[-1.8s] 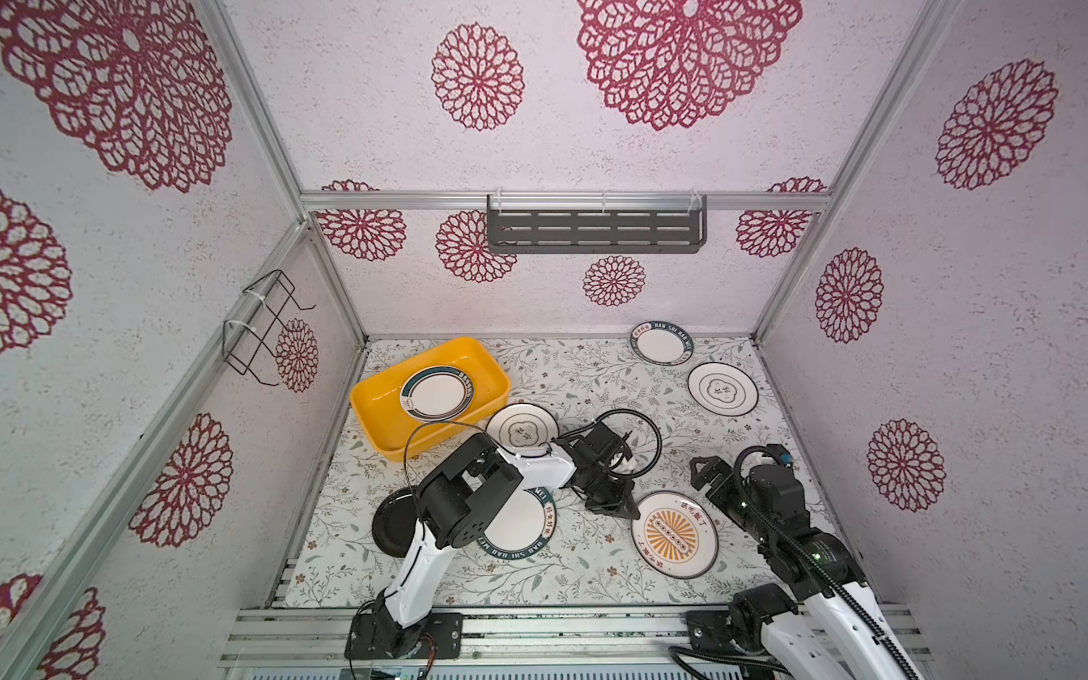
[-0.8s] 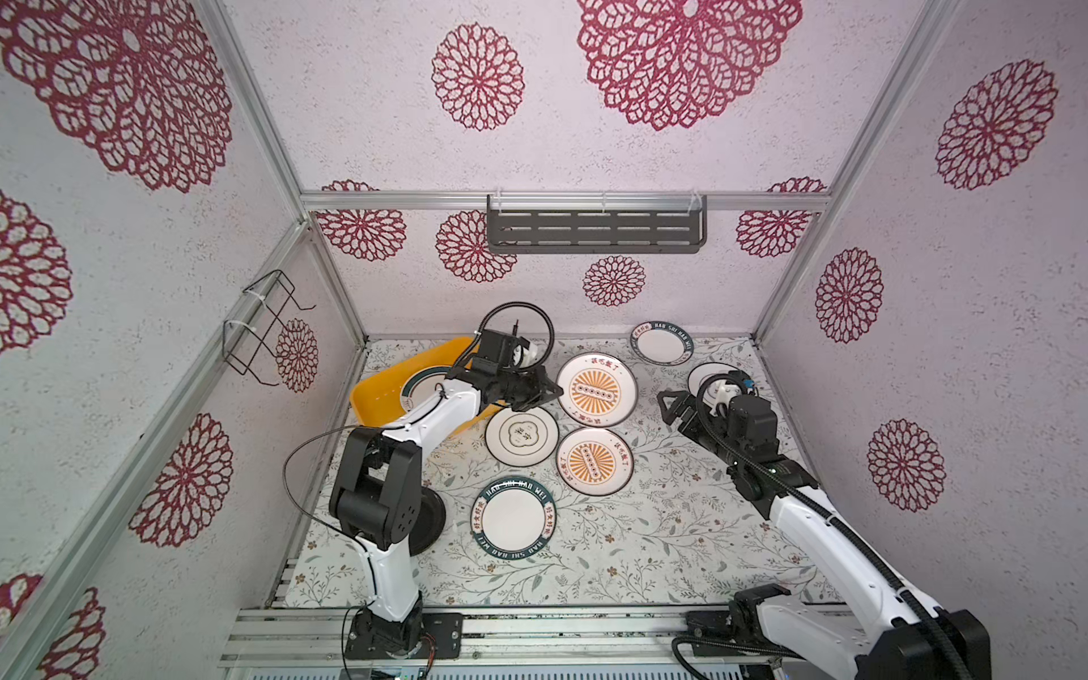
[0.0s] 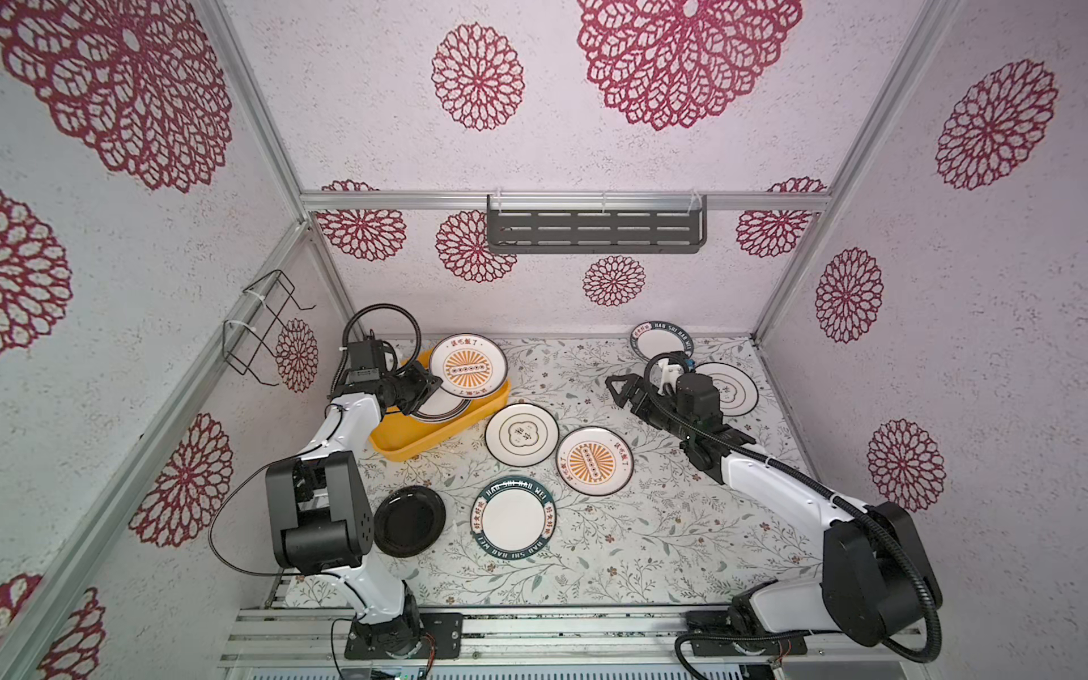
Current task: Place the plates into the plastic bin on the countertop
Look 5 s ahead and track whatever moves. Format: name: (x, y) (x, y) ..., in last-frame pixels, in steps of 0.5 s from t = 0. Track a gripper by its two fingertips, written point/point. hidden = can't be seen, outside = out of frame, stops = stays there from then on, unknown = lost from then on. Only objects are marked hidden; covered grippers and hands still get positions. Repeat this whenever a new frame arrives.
orange sunburst plate: (468, 365) (448, 378) (441, 384) (437, 389) stops
left gripper: (442, 379)/(439, 386) (425, 391)/(422, 398) (420, 396)/(417, 403) (417, 400)/(412, 409) (420, 399)/(408, 417) (421, 390)/(405, 418) (425, 377)/(409, 406) (458, 369)/(448, 393) (483, 379)/(475, 406) (507, 390)/(497, 416) (510, 390)/(501, 415)
right gripper: (609, 379)/(619, 405) (601, 380)/(612, 404) (604, 380)/(614, 405) (607, 381)/(615, 406) (608, 381)/(616, 407) (611, 385)/(619, 410) (617, 401)/(624, 426) (624, 435)/(631, 458) (624, 453)/(631, 473) (621, 464)/(628, 478) (622, 470)/(626, 478)

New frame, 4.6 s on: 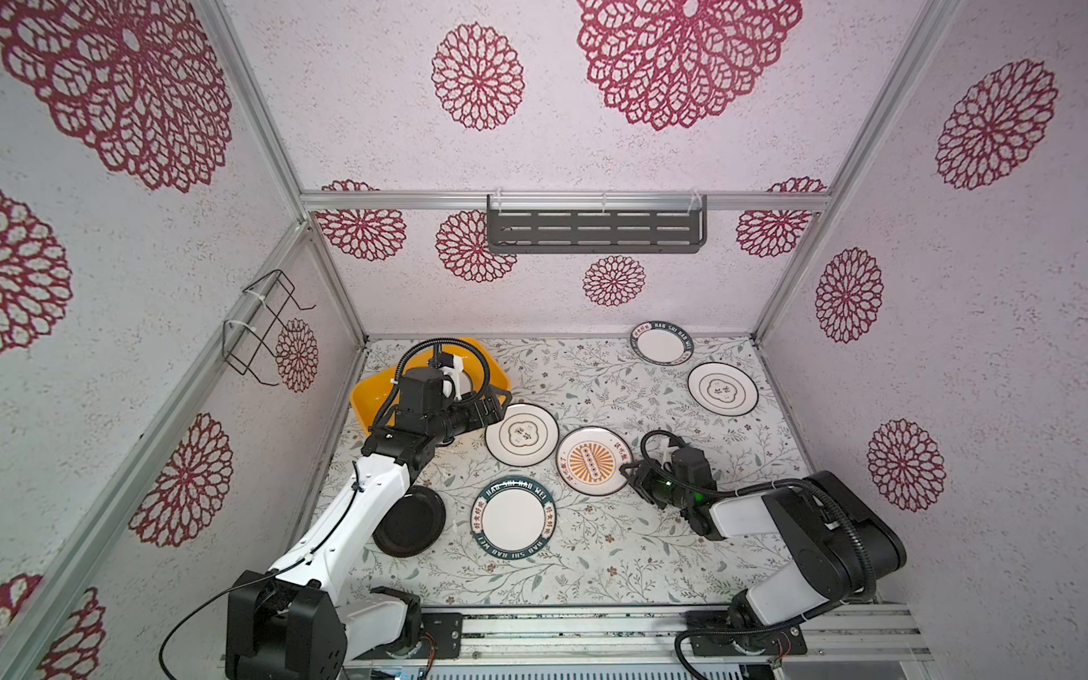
orange sunburst plate: (595, 461) (593, 461) (620, 433) (622, 424) (613, 417) (610, 414) (595, 402) (552, 369) (490, 372) (433, 377) (435, 386)
left gripper: (512, 393)/(501, 418) (510, 389)/(501, 415) (524, 389)/(515, 411) (564, 397)/(555, 416) (578, 400)/(571, 412) (579, 400)/(574, 406) (565, 390)/(561, 397) (522, 365)/(519, 372) (463, 375)/(459, 381) (408, 386)/(405, 393) (411, 394)/(407, 401)
right gripper: (620, 466)/(627, 479) (622, 471)/(626, 478) (651, 445)/(653, 452) (655, 437)/(657, 443) (647, 428)/(650, 436) (641, 417)/(648, 434) (630, 400)/(646, 428) (614, 377)/(634, 405) (571, 386)/(592, 409) (525, 398)/(549, 418) (525, 402)/(548, 421)

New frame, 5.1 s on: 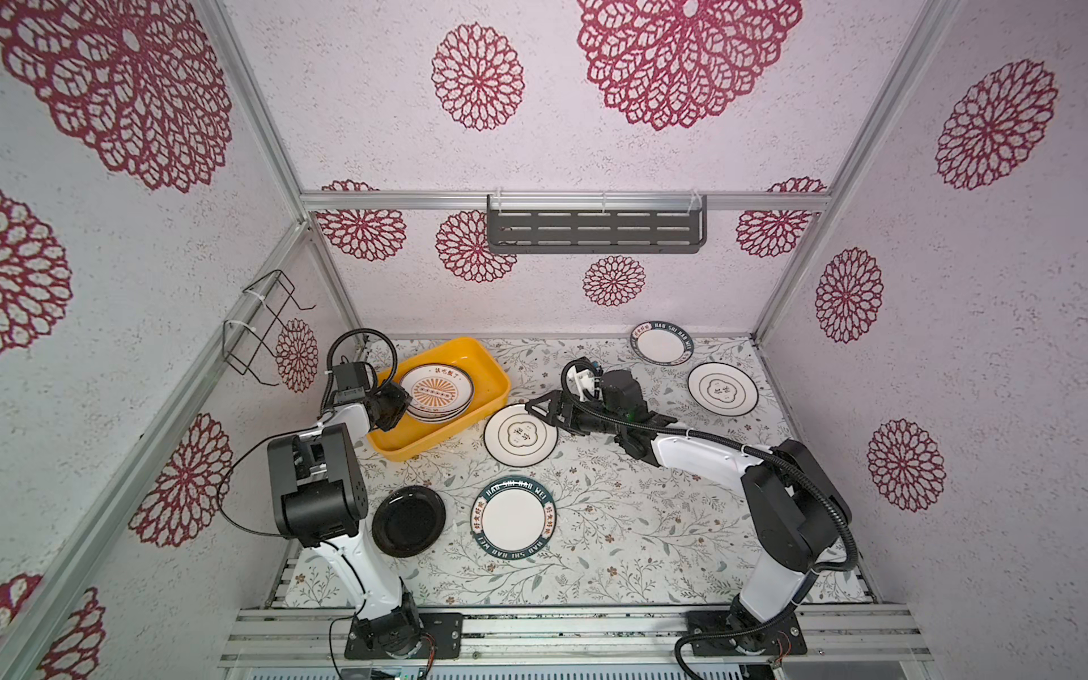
left gripper: (411, 396)/(408, 403) (413, 395)/(409, 403) (416, 392)/(408, 407) (419, 385)/(405, 410) (429, 377)/(416, 402) (451, 379)/(445, 403) (480, 423)/(474, 444) (489, 445)/(484, 466) (484, 446)/(481, 468) stops
right gripper: (525, 403)/(547, 422) (528, 405)/(551, 424) (531, 406)/(552, 425) (534, 406)/(554, 425) (543, 411)/(563, 432) (557, 432)/(575, 456) (551, 467)/(569, 490) (546, 488)/(560, 508) (541, 497)/(550, 510) (539, 501)/(545, 509) (544, 494)/(548, 500)

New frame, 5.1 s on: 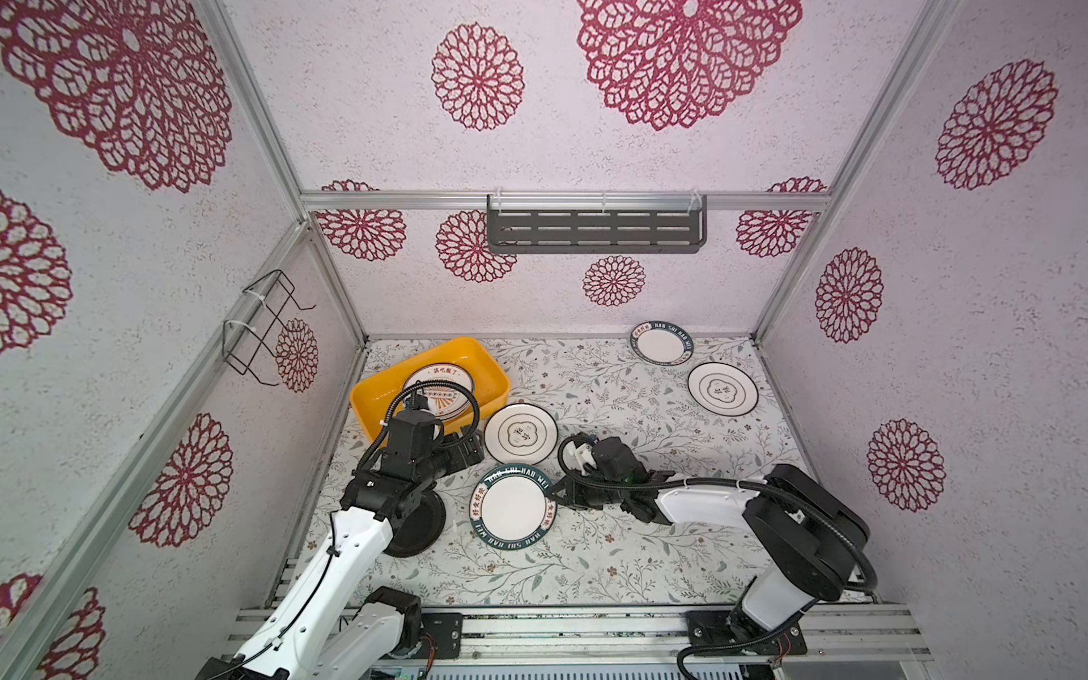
green-rimmed lettered plate: (513, 507) (537, 447) (552, 401) (555, 394) (555, 395) (538, 389) (497, 373) (451, 361) (438, 377) stops
left gripper: (483, 437)/(481, 459) (505, 406)/(498, 430) (521, 385)/(516, 399) (523, 382)/(519, 391) (521, 383)/(518, 390) (505, 381)/(502, 388) (465, 373)/(462, 380) (420, 369)/(418, 376) (412, 385)/(409, 392) stops
right gripper: (546, 491)/(549, 498) (573, 439)/(576, 445) (588, 398)/(591, 405) (589, 387)/(598, 403) (592, 380)/(605, 403) (602, 385)/(617, 410) (609, 390)/(625, 419) (606, 390)/(622, 417) (602, 389)/(618, 416) (606, 388)/(620, 415) (612, 386)/(624, 414)

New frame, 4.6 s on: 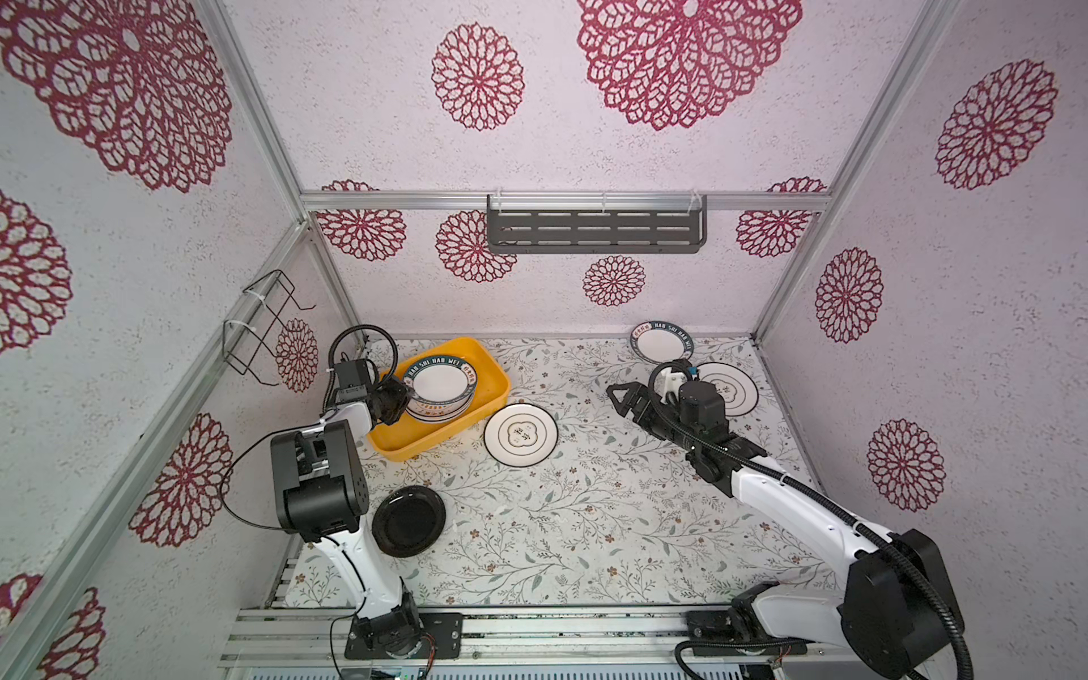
left gripper: (415, 393)/(411, 399) (415, 393)/(411, 399) (413, 391)/(410, 399) (414, 386)/(406, 402) (415, 380)/(402, 403) (419, 375)/(410, 399) (438, 387)/(437, 409) (457, 399)/(464, 420) stops
right gripper: (607, 388)/(620, 415) (613, 386)/(625, 413) (614, 387)/(626, 415) (610, 390)/(622, 416) (607, 389)/(619, 415) (602, 398)/(615, 422) (591, 406)/(605, 427) (580, 415)/(595, 432) (555, 417)/(569, 432) (546, 422)/(558, 435) (549, 430)/(554, 437)

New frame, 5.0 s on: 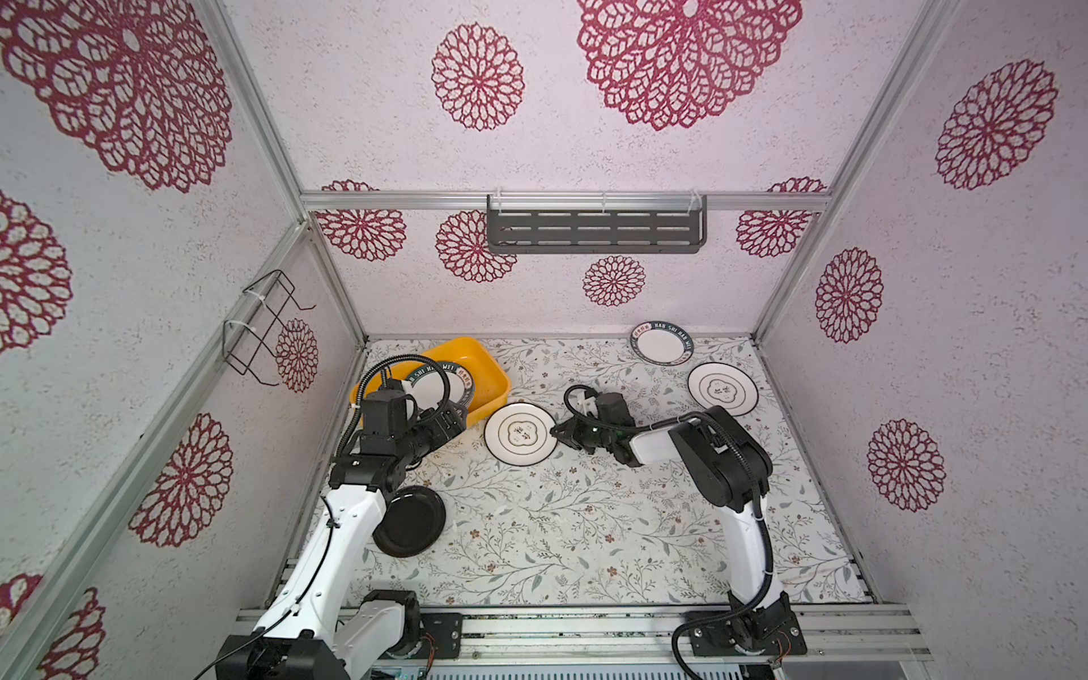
white plate with thin dark rim: (520, 435) (529, 444) (541, 450) (547, 444) (538, 414) (526, 405) (515, 405) (510, 403) (491, 393) (456, 381) (441, 376)
left gripper: (459, 408)/(464, 428) (459, 410)/(464, 430) (483, 420)/(478, 442) (486, 416)/(481, 440) (494, 402)/(488, 422) (494, 396)/(486, 409) (479, 398)/(476, 405) (478, 399)/(474, 406) (459, 394)/(456, 401) (428, 392)/(424, 398) (415, 386)/(412, 393)
right gripper: (549, 430)/(554, 437) (558, 440)/(563, 447) (573, 447)/(576, 454) (580, 442)/(583, 449) (572, 412)/(576, 419) (560, 403)/(564, 409) (549, 401)/(552, 408) (541, 394)/(554, 411) (536, 388)/(554, 411) (534, 386)/(553, 411) (550, 389)/(567, 417)

